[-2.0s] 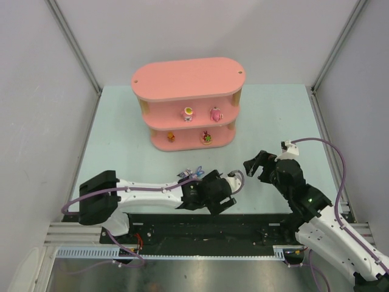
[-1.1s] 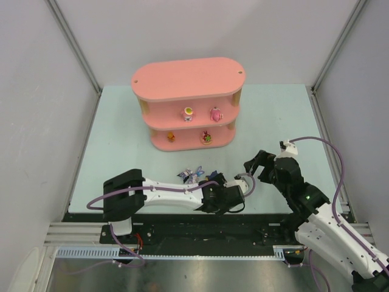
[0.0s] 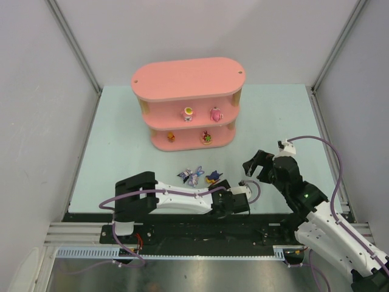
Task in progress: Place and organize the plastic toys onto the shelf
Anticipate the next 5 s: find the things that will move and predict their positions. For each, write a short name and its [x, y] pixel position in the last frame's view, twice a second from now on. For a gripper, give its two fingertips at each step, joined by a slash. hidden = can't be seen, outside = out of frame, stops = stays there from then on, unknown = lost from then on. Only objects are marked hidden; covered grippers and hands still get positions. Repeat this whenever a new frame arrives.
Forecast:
black and yellow spiky toy: hidden hidden hidden hidden [175, 146] [168, 123] [167, 114] [170, 114] [167, 115] [165, 114] [164, 113]
robot's left gripper: [210, 192]/[218, 205] [211, 195]/[216, 203] [211, 194]/[216, 203] [206, 176]/[213, 183] [168, 137]/[178, 141] [164, 120]/[173, 123] [162, 109]/[171, 113] [166, 109]/[175, 114] [164, 110]/[172, 114] stops
robot's right gripper: [244, 164]/[263, 169] [244, 164]/[263, 169] [244, 164]/[263, 168] [244, 164]/[262, 168] [243, 163]/[261, 168] [243, 163]/[261, 167] [242, 162]/[260, 166] [239, 159]/[257, 161] [236, 159]/[254, 159] stops

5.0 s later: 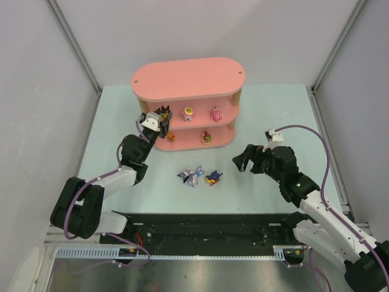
robot's left gripper: [161, 109]/[170, 113] [160, 110]/[169, 113] [159, 110]/[169, 114] [156, 109]/[172, 115] [152, 105]/[172, 114] [140, 114]/[163, 122] [136, 137]/[156, 139] [157, 154]/[176, 158] [167, 164]/[185, 167] stops
robot's right gripper: [234, 158]/[251, 158] [234, 159]/[251, 158] [234, 159]/[251, 158] [234, 159]/[251, 158] [233, 159]/[251, 158] [235, 157]/[253, 156] [236, 161]/[253, 160] [234, 164]/[251, 165] [225, 172]/[241, 173] [219, 173]/[229, 174] [218, 173]/[225, 174]

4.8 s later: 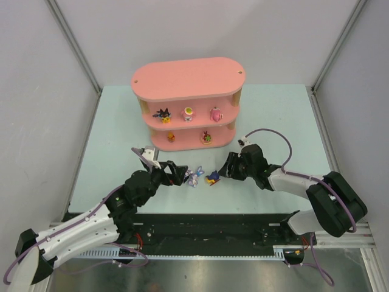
blue toy with red cape: [213, 178] [213, 178] [213, 179] [213, 180] [212, 181] [212, 182] [212, 182] [212, 182] [214, 180] [225, 174] [234, 177]
robot's right gripper: [218, 173]/[226, 174] [217, 171]/[222, 172] [220, 170]/[220, 170] [222, 163]/[223, 163] [218, 166]/[227, 168] [216, 173]/[224, 175] [213, 173]/[221, 175] [213, 172]/[216, 173] [214, 171]/[215, 171] [228, 163]/[229, 163] [236, 167]/[237, 167]

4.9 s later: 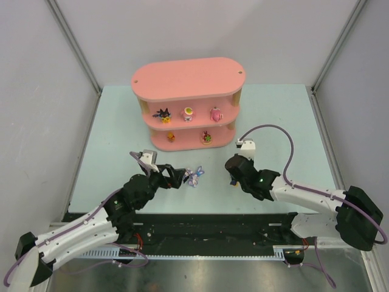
blue toy with red cape: [234, 178] [231, 176] [229, 175] [230, 176] [229, 175] [229, 175] [229, 181] [229, 190] [225, 195] [221, 197] [224, 195]
robot's left gripper: [166, 165]/[184, 169] [193, 170]/[206, 178] [215, 175]/[225, 184] [225, 177]/[235, 187] [225, 178]/[236, 187] [229, 179]/[235, 184] [231, 181]/[235, 185] [231, 196]/[232, 201] [227, 199]/[223, 206] [225, 201]/[220, 210] [229, 199]/[224, 207]
robot's right gripper: [237, 167]/[237, 167] [234, 165]/[234, 165] [231, 165]/[231, 165] [231, 165]/[232, 165] [231, 165]/[232, 165] [231, 165]/[231, 165] [227, 165]/[236, 165] [228, 160]/[241, 155] [226, 180]/[231, 166] [227, 186]/[226, 169] [227, 188]/[226, 170]

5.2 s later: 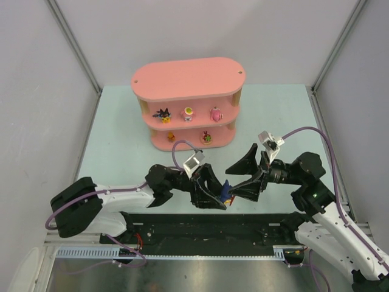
blue toy with red cape: [227, 193] [230, 191] [229, 188] [229, 179] [230, 169] [229, 142] [227, 112] [224, 82] [221, 77] [219, 79] [218, 79]
robot's left gripper: [231, 198]/[227, 206] [234, 196]/[230, 204] [234, 192]/[229, 200] [233, 188]/[225, 204] [213, 168]/[215, 189] [185, 161]/[200, 172] [174, 161]/[192, 171] stops
robot's right gripper: [227, 189]/[225, 171] [226, 190]/[224, 174] [225, 187]/[224, 177] [224, 185]/[224, 175] [225, 166]/[229, 159] [222, 131]/[233, 128] [214, 86]/[228, 84] [217, 64]/[231, 63] [217, 69]/[231, 68] [215, 71]/[228, 70] [213, 70]/[226, 69]

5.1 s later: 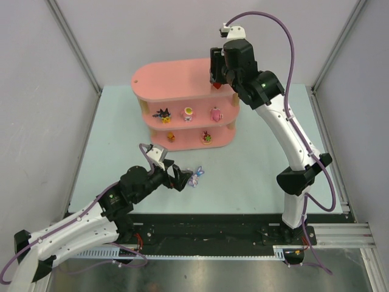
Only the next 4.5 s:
robot's left gripper: [174, 161]/[192, 171] [175, 161]/[192, 171] [175, 161]/[192, 171] [175, 162]/[192, 171] [173, 162]/[190, 171] [170, 172]/[188, 176] [167, 176]/[185, 175] [170, 176]/[187, 173] [180, 173]/[190, 170] [181, 175]/[186, 174]
robot's right gripper: [213, 70]/[226, 69] [214, 72]/[227, 70] [211, 74]/[228, 71] [209, 75]/[230, 72] [211, 67]/[236, 64] [260, 85]/[284, 87] [228, 154]/[251, 152] [226, 161]/[247, 159] stops

